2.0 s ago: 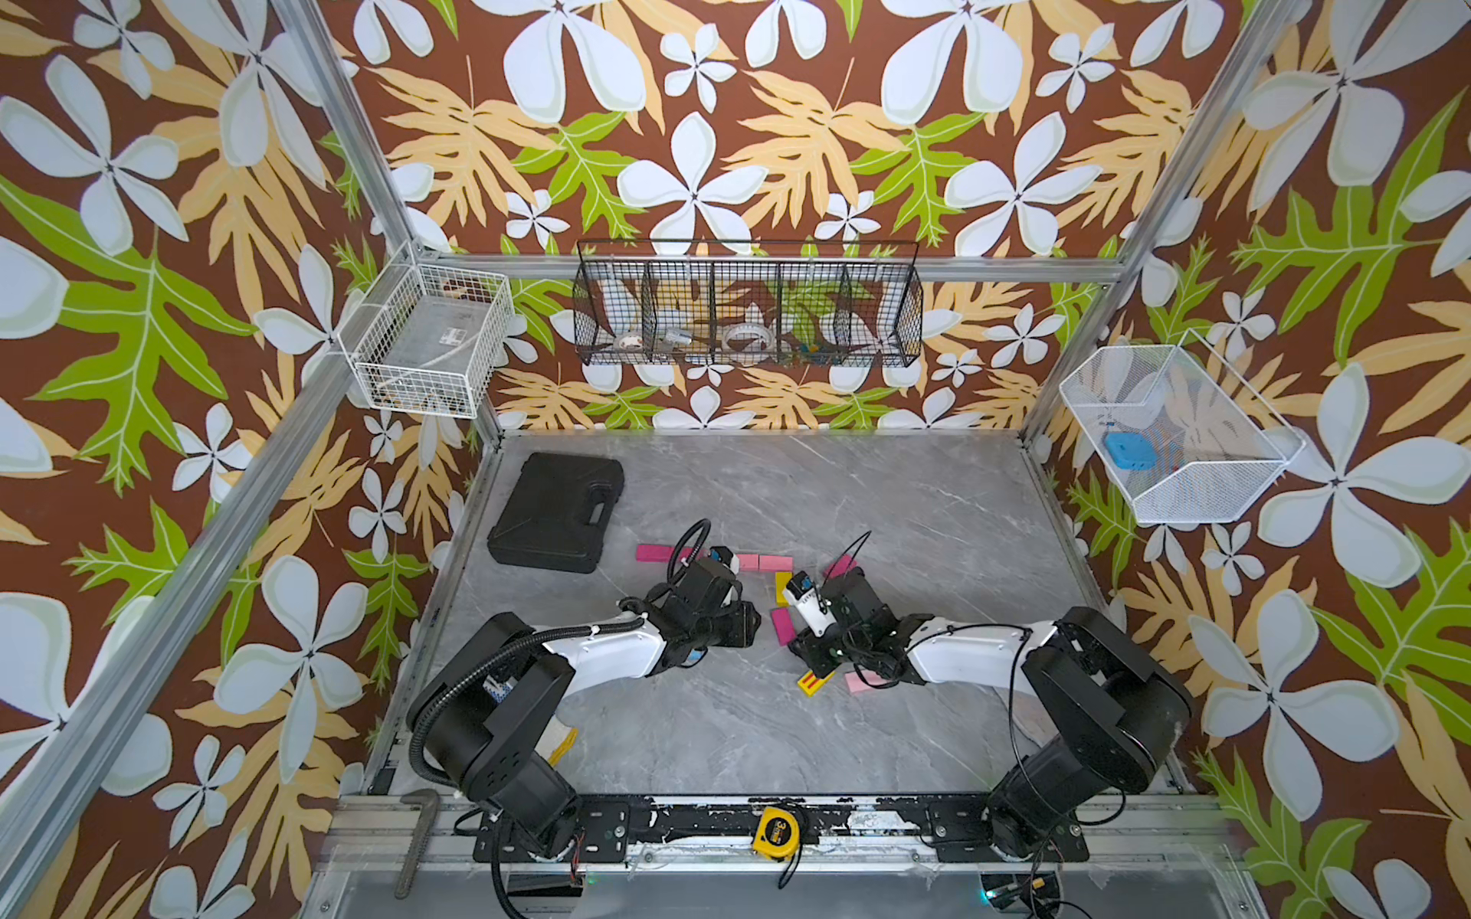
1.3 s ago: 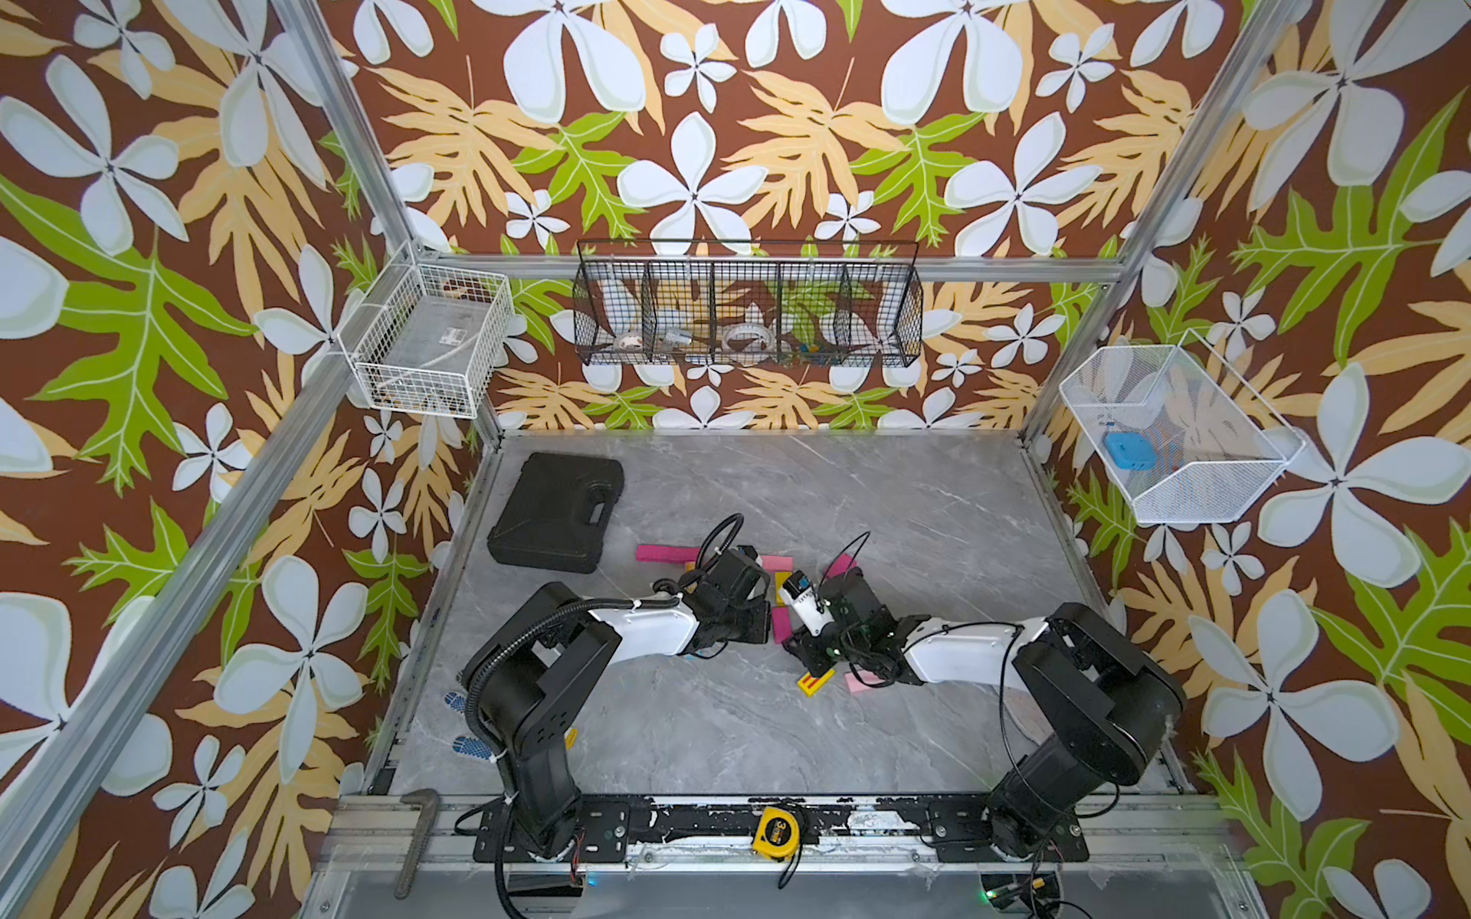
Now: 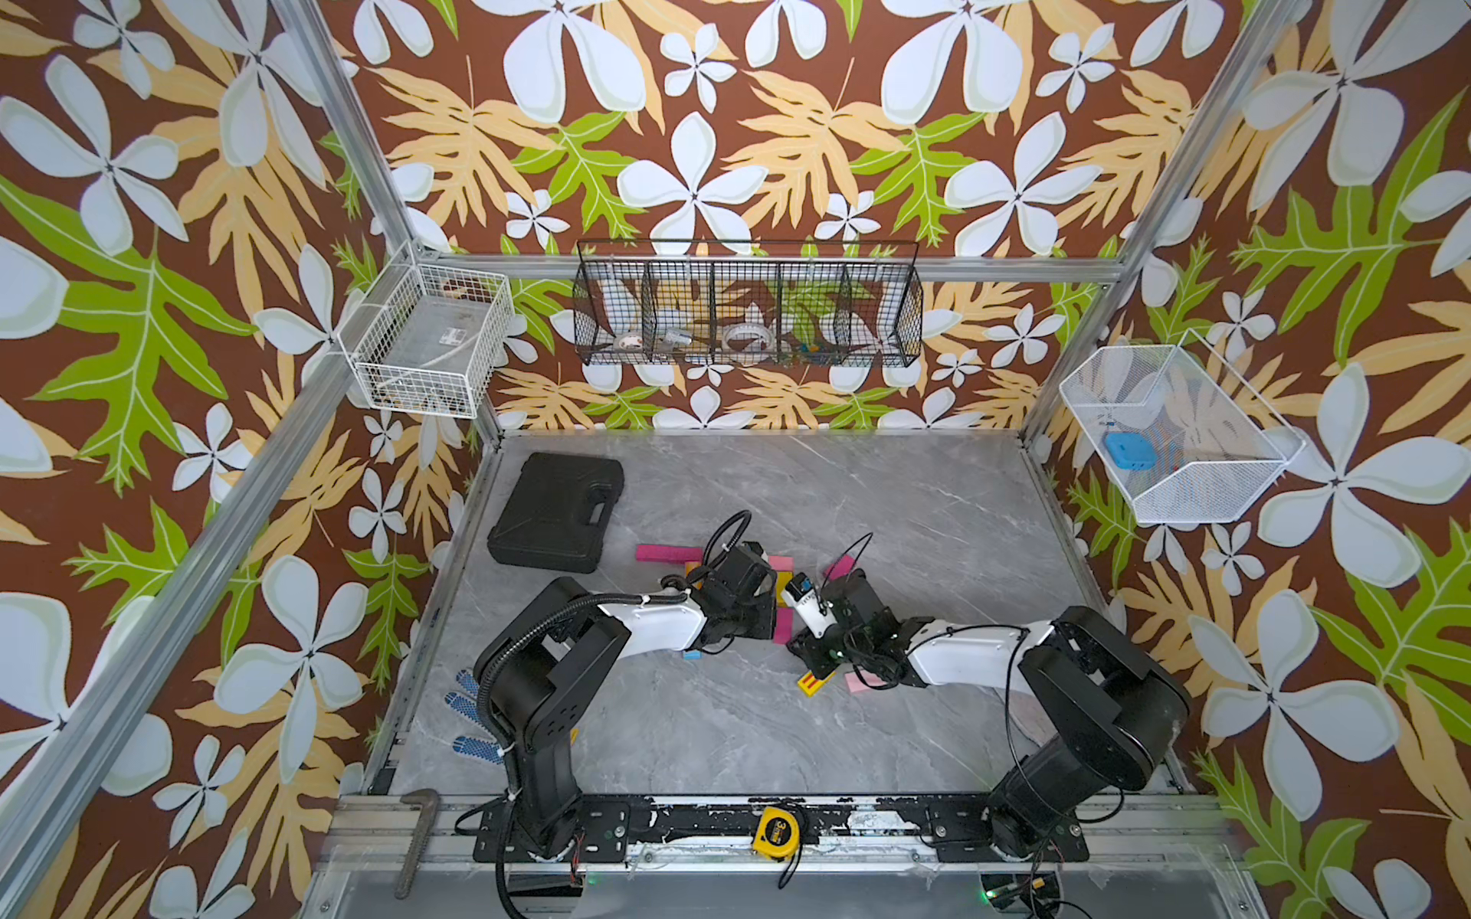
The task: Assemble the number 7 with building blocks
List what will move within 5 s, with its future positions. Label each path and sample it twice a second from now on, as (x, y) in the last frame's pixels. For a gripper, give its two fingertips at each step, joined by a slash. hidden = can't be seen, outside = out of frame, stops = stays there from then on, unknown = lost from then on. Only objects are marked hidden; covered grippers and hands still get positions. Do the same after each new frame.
robot's left gripper: (761, 617)/(774, 619) (762, 618)/(774, 619) (765, 618)/(777, 620) (765, 619)/(777, 620) (762, 620)/(773, 621) (754, 622)/(771, 625) (754, 616)/(789, 631) (754, 604)/(797, 624) (737, 608)/(782, 628) (736, 619)/(773, 634) (738, 642)/(762, 651)
robot's right gripper: (790, 647)/(799, 640) (794, 645)/(803, 638) (795, 646)/(804, 639) (798, 643)/(807, 637) (799, 643)/(807, 637) (802, 642)/(814, 633) (817, 683)/(835, 675) (809, 689)/(829, 683) (788, 683)/(805, 672) (806, 699)/(818, 690) (799, 691)/(808, 685)

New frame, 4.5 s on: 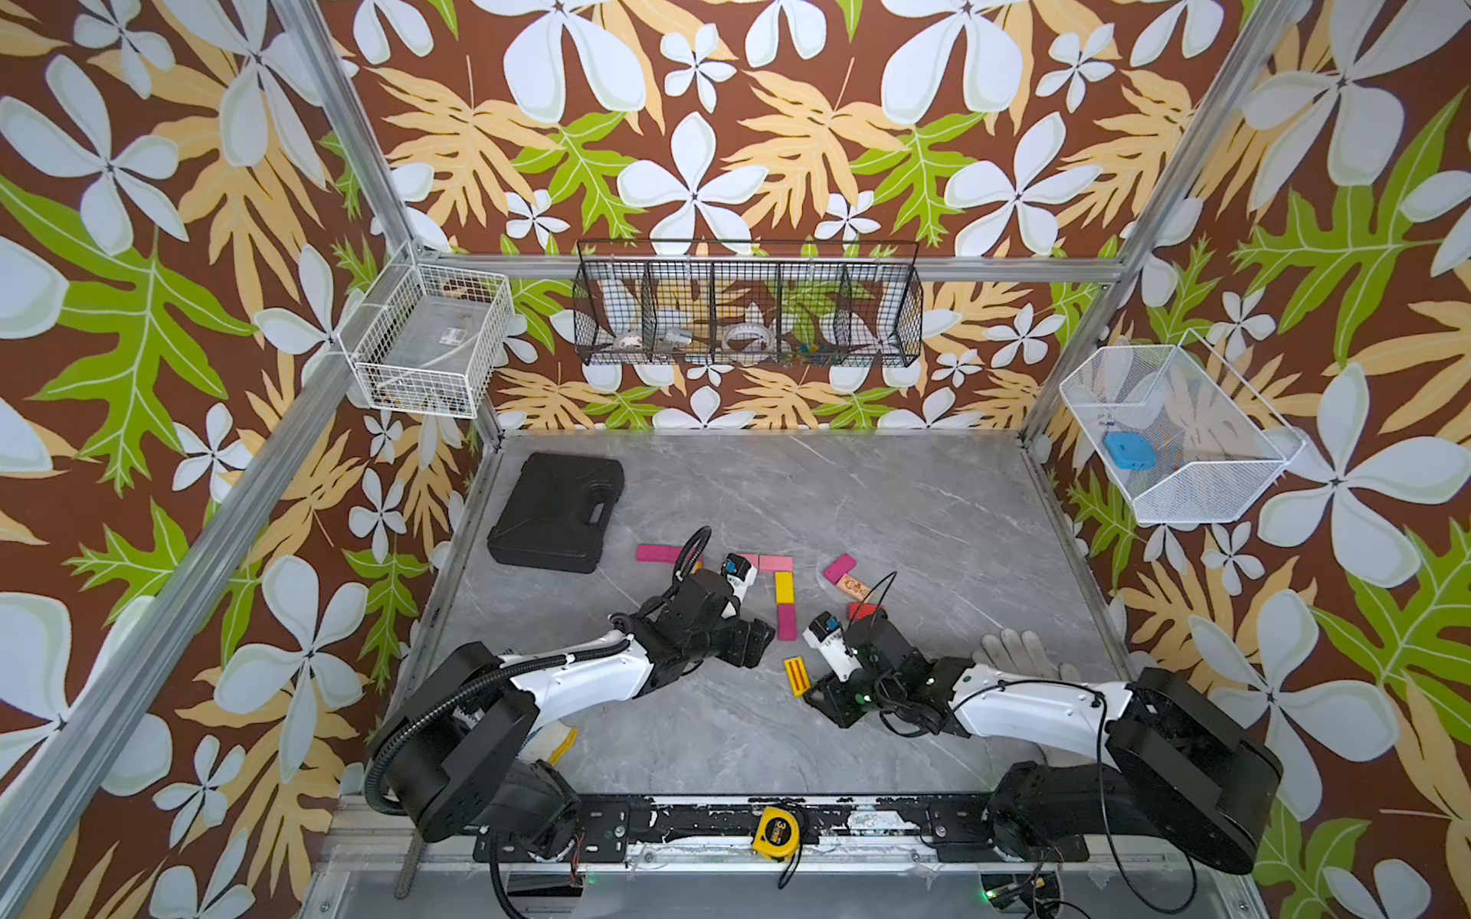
robot's left gripper: (736, 619)/(773, 634) (738, 642)/(762, 651) (745, 641)/(768, 650) (748, 641)/(770, 651) (750, 641)/(773, 651) (751, 641)/(773, 651) (751, 641)/(773, 650) (751, 641)/(773, 651) (751, 641)/(773, 650) (752, 635)/(773, 643) (752, 577)/(762, 578)
robot's right gripper: (806, 699)/(818, 690) (799, 691)/(808, 685) (794, 684)/(802, 677) (793, 680)/(801, 672) (795, 679)/(804, 671) (795, 677)/(804, 670) (797, 675)/(806, 668) (798, 675)/(807, 667) (794, 674)/(803, 667) (798, 678)/(809, 669) (810, 610)/(823, 603)

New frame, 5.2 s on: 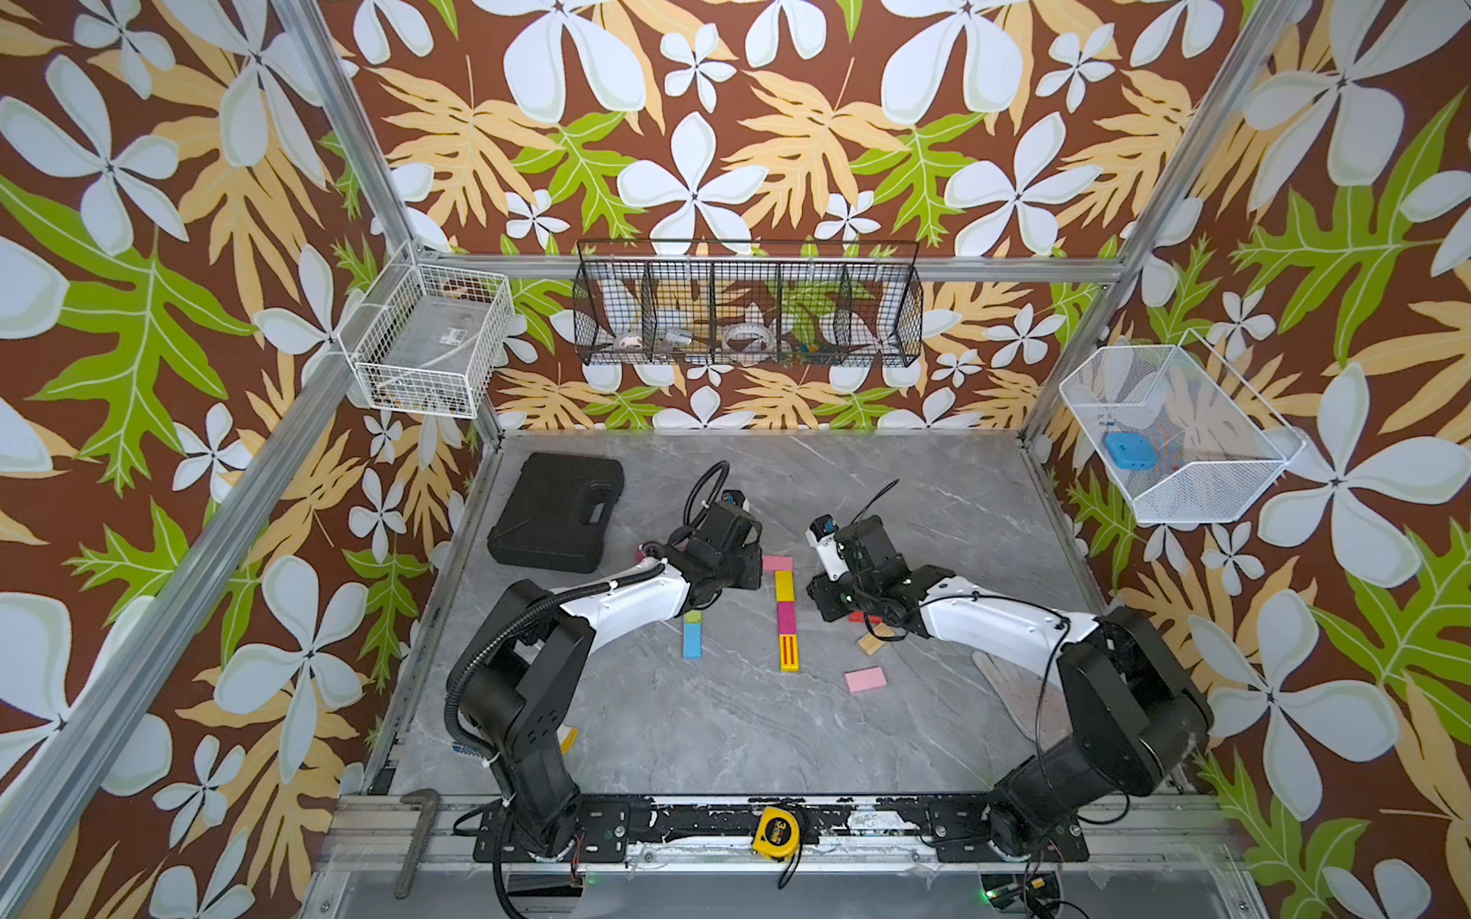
robot's left gripper: (746, 560)/(752, 561) (729, 554)/(731, 554) (720, 556)/(722, 556) stops

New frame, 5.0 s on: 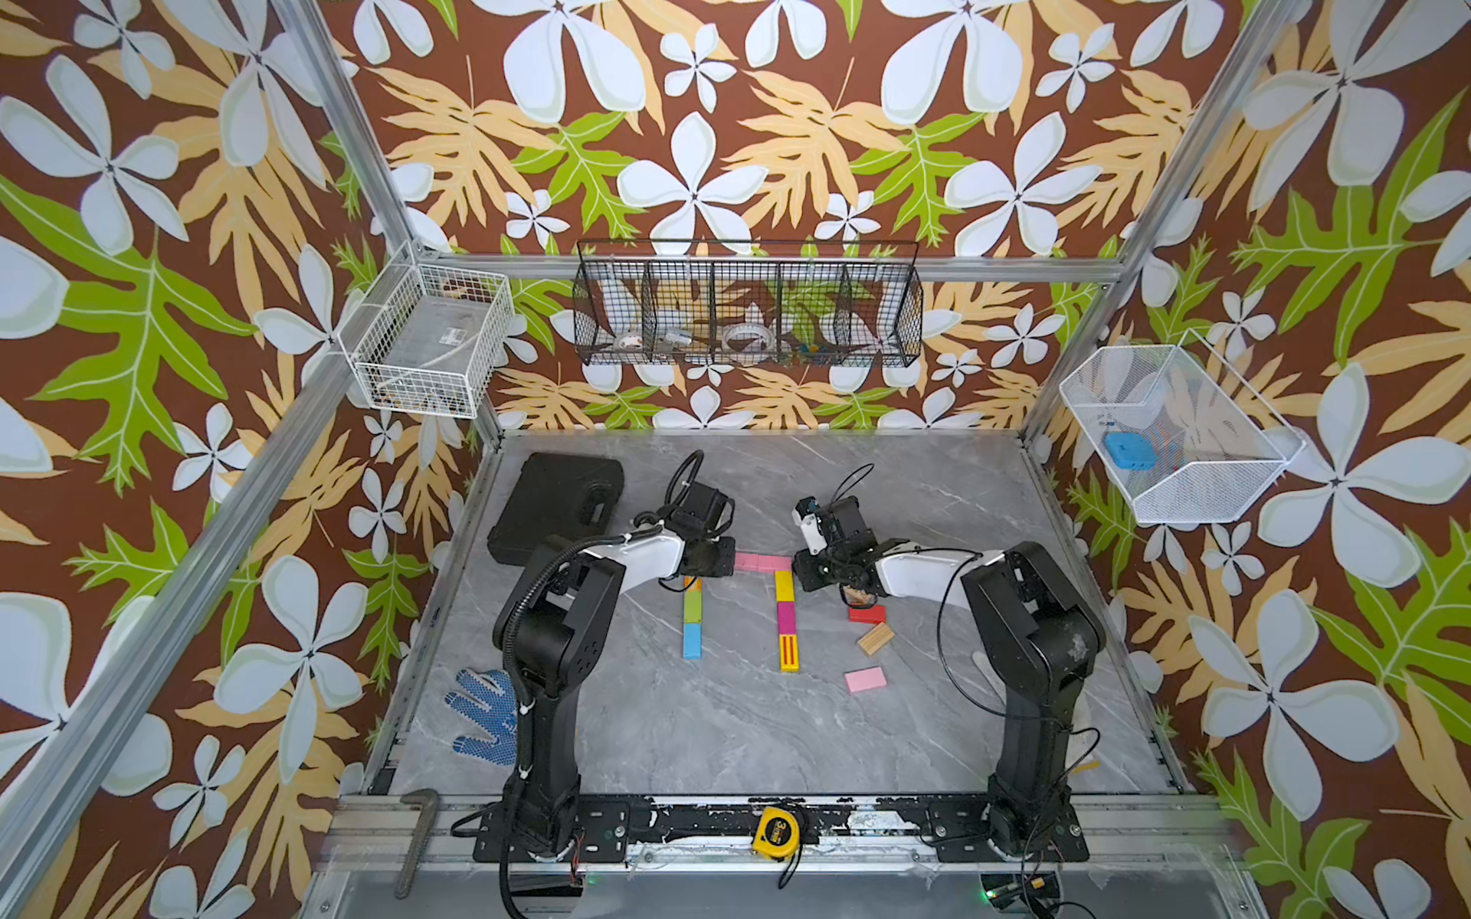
robot's left gripper: (717, 562)/(723, 562) (712, 563)/(718, 563) (714, 534)/(727, 535) (708, 529)/(749, 533) (703, 548)/(746, 553) (702, 549)/(746, 554) (703, 551)/(746, 554) (705, 555)/(747, 557) (706, 554)/(747, 556) (701, 550)/(747, 551) (680, 539)/(731, 540)
robot's right gripper: (794, 568)/(806, 564) (798, 569)/(811, 565) (804, 554)/(819, 548) (830, 558)/(856, 551) (819, 560)/(860, 540) (823, 570)/(853, 551) (832, 579)/(857, 570) (830, 565)/(861, 568) (825, 567)/(858, 570) (826, 546)/(877, 541) (845, 558)/(896, 554)

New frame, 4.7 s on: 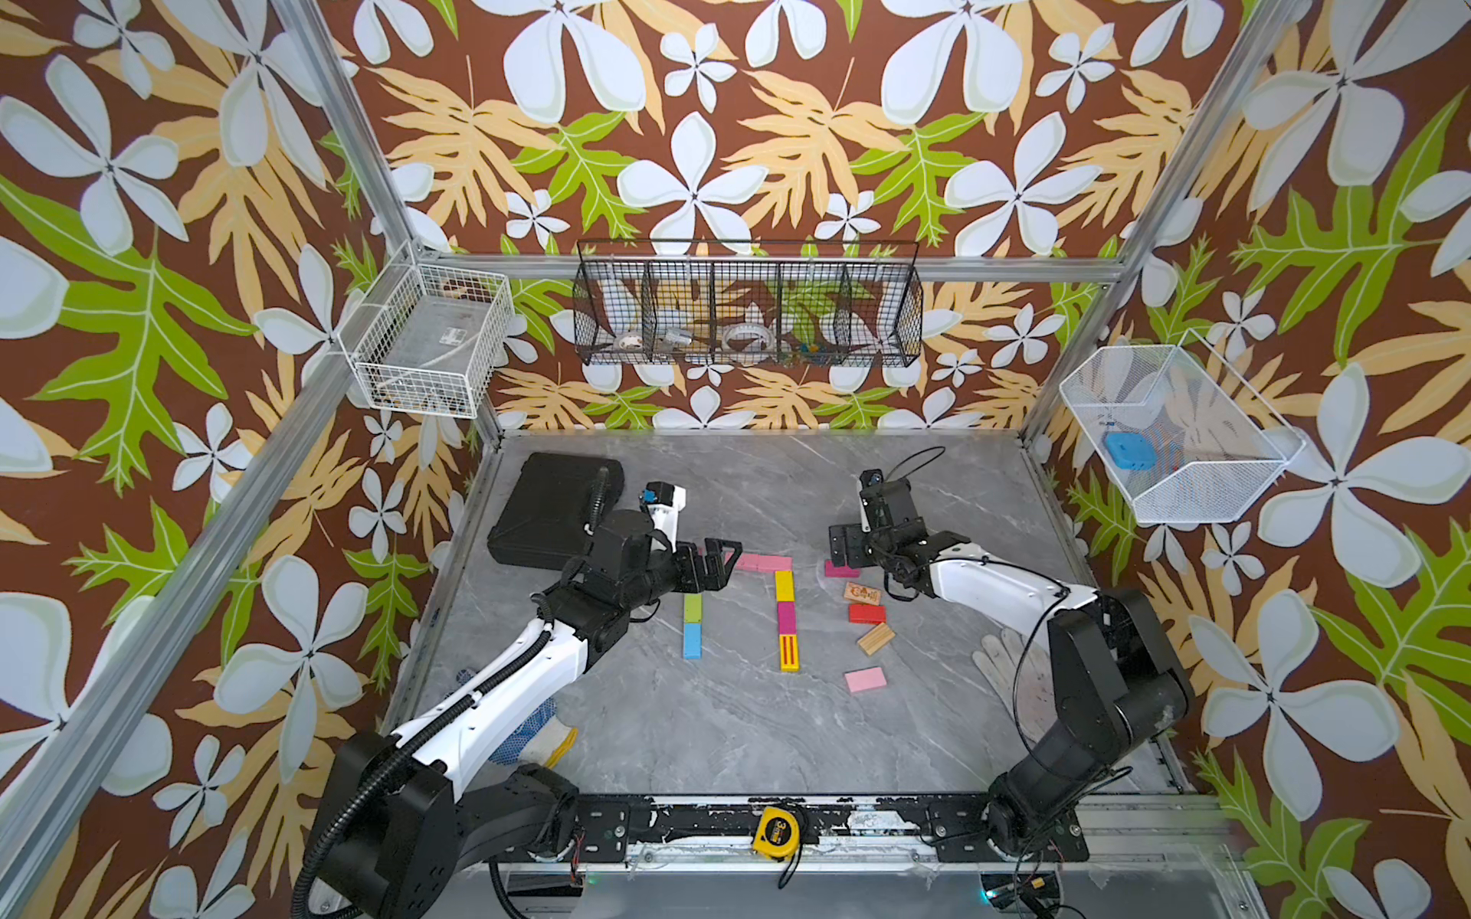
tan patterned block: (864, 593) hidden hidden hidden hidden hidden hidden (885, 567) stops
robot's left gripper: (692, 546)/(739, 547) (678, 533)/(731, 537) (690, 544)/(740, 551) (693, 543)/(742, 549) (699, 540)/(745, 543) (696, 541)/(743, 544) (696, 541)/(743, 544) (724, 542)/(769, 548) (828, 556)/(830, 556) stops
robot's right gripper: (834, 538)/(887, 533) (843, 578)/(893, 574) (841, 599)/(885, 598) (848, 592)/(884, 592) (863, 590)/(897, 587) (860, 581)/(899, 570) (885, 586)/(926, 579) (896, 585)/(937, 579) (900, 588)/(939, 586) (901, 575)/(937, 575) (914, 567)/(951, 568)

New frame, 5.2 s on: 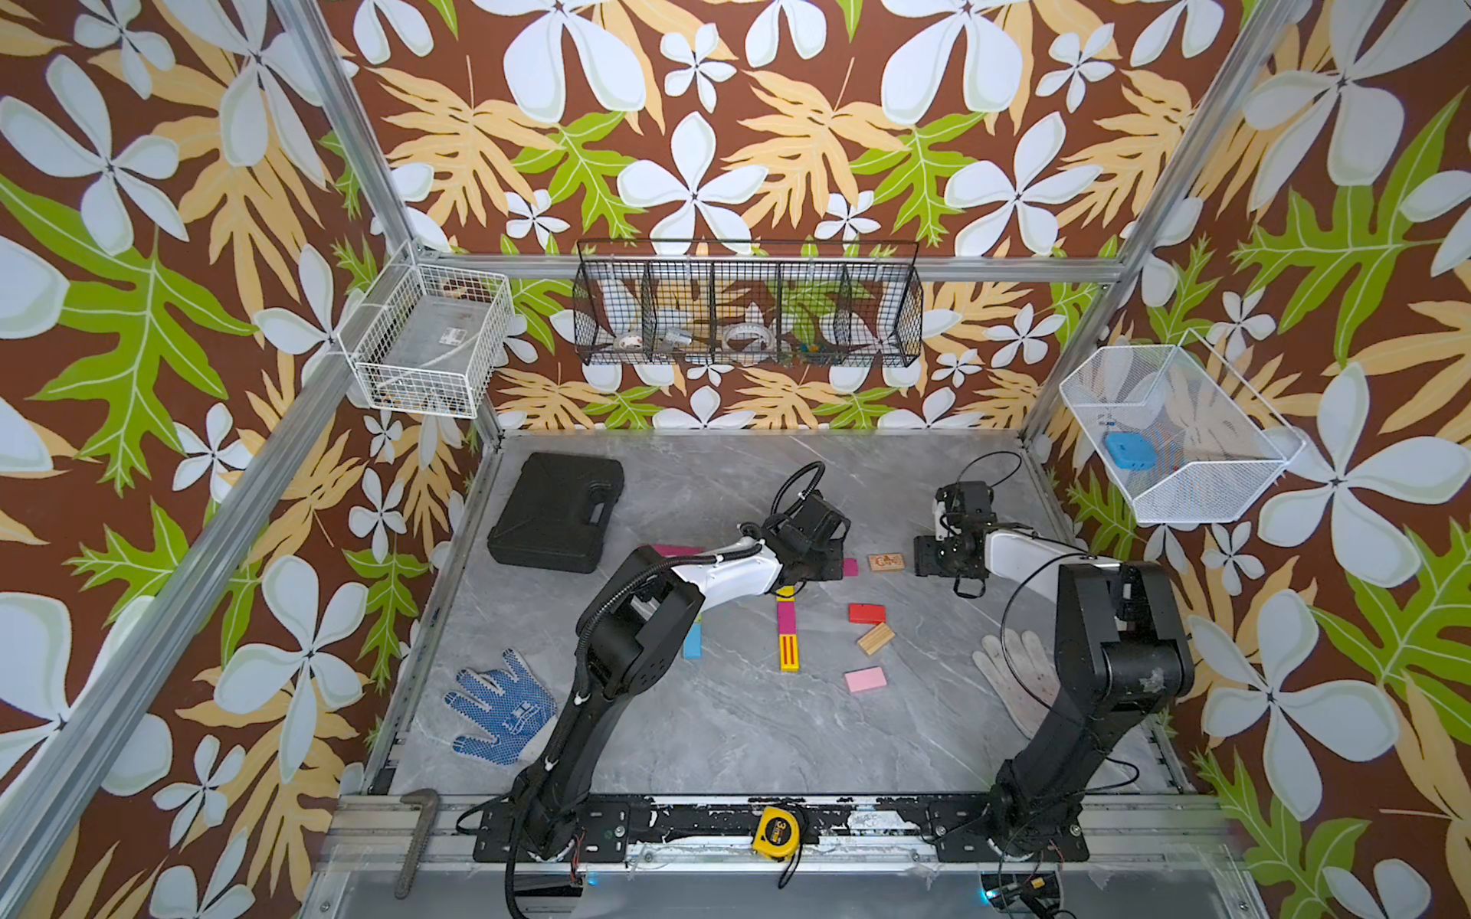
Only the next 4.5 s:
robot's left gripper: (829, 561)/(831, 561) (821, 565)/(823, 565) (820, 566)/(822, 566) (820, 566)/(821, 566) (821, 567)/(823, 567) (821, 566)/(823, 566) (820, 564)/(821, 564) (817, 563)/(819, 563) (810, 555)/(812, 555) (810, 525)/(822, 526)
robot's right gripper: (918, 561)/(952, 562) (906, 555)/(936, 554) (897, 549)/(926, 546) (897, 553)/(926, 551) (898, 562)/(928, 561) stops

